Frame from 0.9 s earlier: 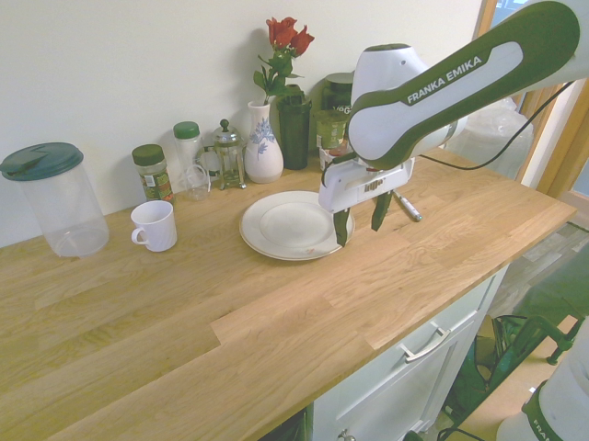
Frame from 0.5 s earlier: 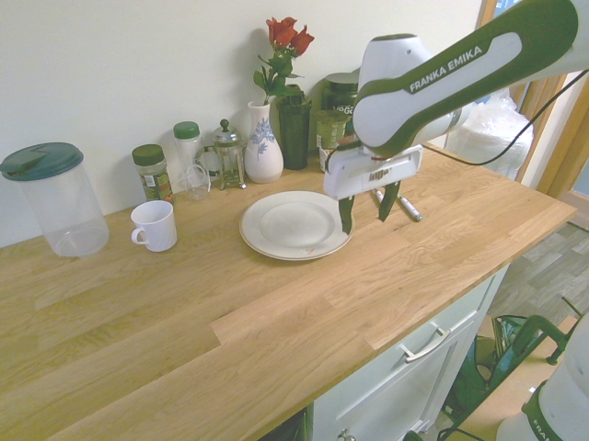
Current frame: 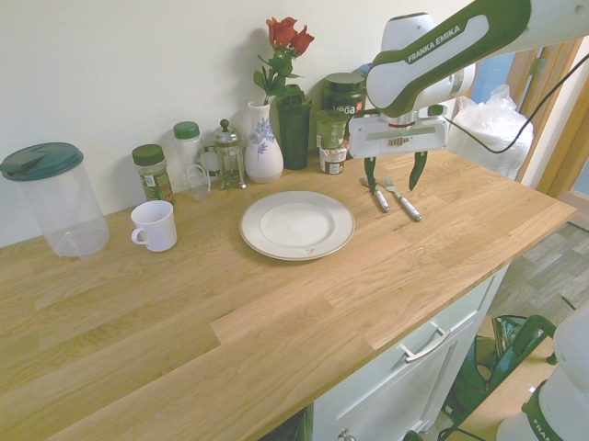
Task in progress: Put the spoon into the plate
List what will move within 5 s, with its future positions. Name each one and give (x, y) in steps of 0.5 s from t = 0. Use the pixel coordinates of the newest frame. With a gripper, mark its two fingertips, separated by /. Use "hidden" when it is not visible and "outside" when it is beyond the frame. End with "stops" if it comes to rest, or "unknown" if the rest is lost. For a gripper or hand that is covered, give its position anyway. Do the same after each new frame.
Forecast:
spoon with white handle: (376, 193) (376, 193) (376, 193) (376, 193) (372, 193) (367, 176) (343, 153) (308, 182) (299, 210) (294, 223) (286, 227)
gripper: (411, 186)/(376, 190) (396, 198)/(363, 200) (393, 199)/(362, 201) (386, 200)/(363, 202) (378, 201)/(367, 202) (375, 199)/(374, 200) (354, 162)/(353, 163) (321, 190)/(320, 191) (318, 216)/(317, 217) (312, 230)/(311, 231) (302, 231)/(301, 232)

